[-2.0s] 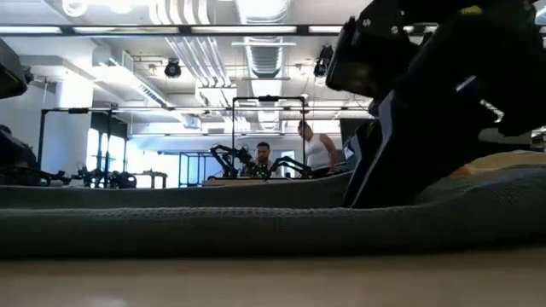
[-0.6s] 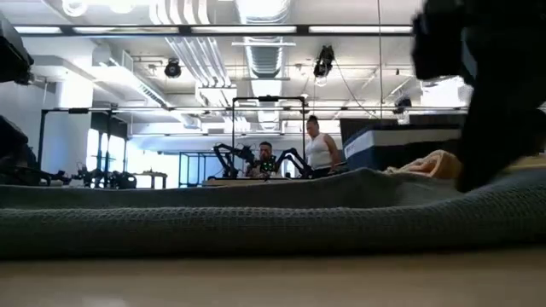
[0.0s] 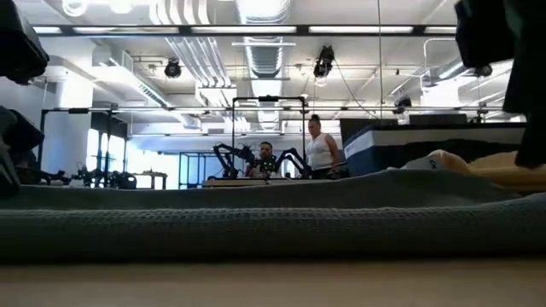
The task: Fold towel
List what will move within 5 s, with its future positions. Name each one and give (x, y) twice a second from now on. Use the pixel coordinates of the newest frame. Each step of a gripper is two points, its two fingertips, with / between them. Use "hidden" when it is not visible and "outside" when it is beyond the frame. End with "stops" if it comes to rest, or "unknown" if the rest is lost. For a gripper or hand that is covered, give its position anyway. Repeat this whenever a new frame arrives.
gray waffle towel: (273, 220) (273, 220) (273, 220) (273, 220) (277, 217) (282, 206) (256, 185) (194, 191) (132, 198) (101, 200) (91, 200)
left gripper: (15, 196)/(2, 196) (20, 194)/(5, 194) (29, 188)/(14, 189) (43, 172)/(24, 186) (56, 204)/(42, 207) (89, 195)/(73, 198) (34, 121)/(22, 123) outside outside outside outside
right gripper: (529, 168)/(518, 164) outside (503, 186)/(493, 179) (476, 194)/(466, 187) (489, 196)/(484, 189) (466, 127)/(457, 119) (309, 44)/(299, 37) (193, 70)/(185, 63) (76, 96)/(70, 88) (25, 103)/(19, 93) (17, 97)/(11, 86)

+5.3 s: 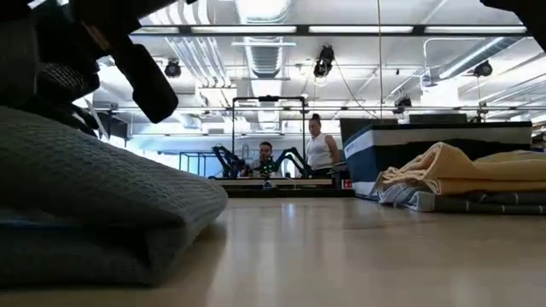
gray waffle towel: (85, 200) (88, 216) (90, 226) (90, 226) (87, 230) (101, 230) (111, 231) (120, 231) (136, 233) (164, 232) (175, 230)
right gripper: (13, 94)/(7, 81) (5, 76)/(5, 65) (20, 80)/(3, 64) (72, 117)/(0, 87) (82, 194)/(69, 187) (90, 203)/(77, 197) (61, 220)/(47, 215) (39, 200)/(28, 194) (108, 238)/(94, 231) (272, 174)/(260, 169) (305, 134)/(328, 143)

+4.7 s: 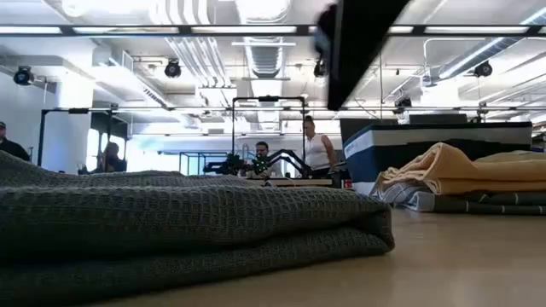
gray waffle towel: (175, 230) (175, 230) (172, 230) (165, 230) (232, 185) (360, 121) (451, 100) (464, 118) (478, 137) (486, 149) (486, 150)
right gripper: (336, 110)/(328, 107) (284, 150)/(328, 168) (232, 176)/(307, 208) (180, 181)/(252, 215) (247, 130)/(290, 153) (373, 61)/(389, 74) (443, 51)/(460, 64) (473, 81)/(490, 97) (502, 111)/(520, 130) (517, 105)/(520, 110) outside

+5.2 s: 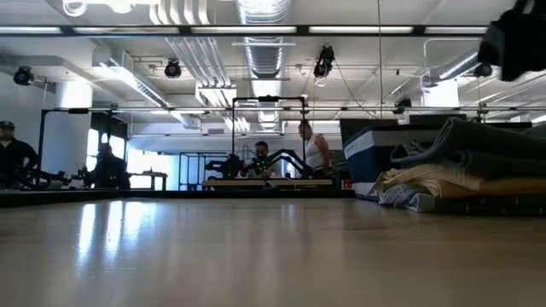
gray waffle towel: (486, 150) (486, 150) (483, 147) (482, 150) (481, 151) (479, 152) (478, 151) (477, 150) (476, 149) (476, 151) (476, 154)
left gripper: outside outside outside outside outside outside outside outside (300, 83)/(290, 95) (445, 138)/(425, 157) (446, 163)/(417, 189)
right gripper: outside (525, 186)/(508, 175) (503, 184)/(488, 171) (505, 189)/(487, 177) (484, 188)/(471, 176) (462, 186)/(455, 173) (450, 179)/(448, 166) (437, 172)/(441, 159) (427, 166)/(435, 153) (430, 166)/(437, 153) (444, 164)/(442, 153)

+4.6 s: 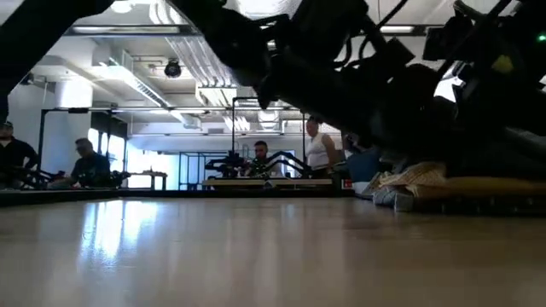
gray waffle towel: (476, 151) (476, 155) (473, 153) (462, 155) (460, 160) (457, 164) (455, 167) (454, 169) (445, 169) (442, 169) (417, 171)
orange towel: (467, 185) (466, 191) (462, 189) (450, 189) (450, 191) (449, 192) (448, 194) (447, 197) (439, 196) (435, 196) (410, 198)
gray towel with white stripes: (466, 205) (464, 206) (461, 206) (450, 206) (450, 206) (449, 206) (448, 207) (447, 208) (440, 207) (436, 207) (411, 209)
left gripper: (473, 149)/(452, 169) (439, 166)/(408, 194) (448, 158)/(424, 181) (409, 158)/(388, 175) (400, 153)/(376, 172) (390, 149)/(363, 170) (388, 143)/(365, 158) (392, 136)/(375, 141) (362, 170)/(343, 180) (352, 169)/(335, 180) (322, 175)/(306, 185)
right gripper: (431, 166)/(437, 153) (448, 164)/(444, 153) (448, 164)/(444, 153) (422, 130)/(415, 121) (458, 141)/(450, 133) (493, 152)/(485, 145) (495, 152)/(487, 146) (473, 143)/(466, 138) (514, 165)/(505, 159) outside outside

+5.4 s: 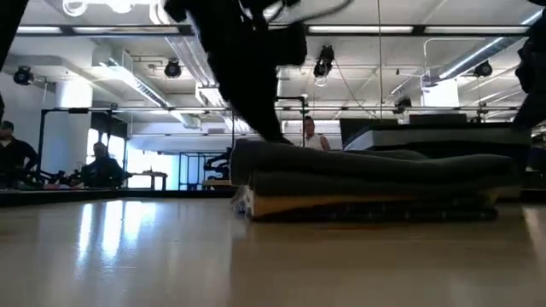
gray waffle towel: (374, 170) (372, 170) (373, 172) (378, 172) (380, 172) (370, 144) (356, 109) (343, 75) hidden hidden hidden
orange towel: (369, 200) (369, 200) (369, 200) (371, 200) (371, 201) (363, 173) (353, 137) (343, 101) hidden hidden hidden
gray towel with white stripes: (370, 211) (370, 211) (370, 211) (371, 211) (372, 211) (366, 185) (359, 151) (352, 118) hidden hidden hidden
left gripper: (294, 150)/(282, 152) (298, 154)/(282, 161) (301, 158)/(270, 184) (304, 158)/(275, 186) (304, 157)/(276, 184) (286, 135)/(264, 156) (264, 107)/(249, 120) (241, 79)/(234, 84) stops
right gripper: (512, 132)/(529, 171) (477, 157)/(503, 202) (444, 155)/(494, 201) (399, 162)/(469, 203) (411, 173)/(448, 202) (399, 137)/(424, 162) (381, 90)/(400, 113) (363, 43)/(375, 64) (376, 68)/(390, 85) (401, 113)/(417, 123) (427, 158)/(444, 162)

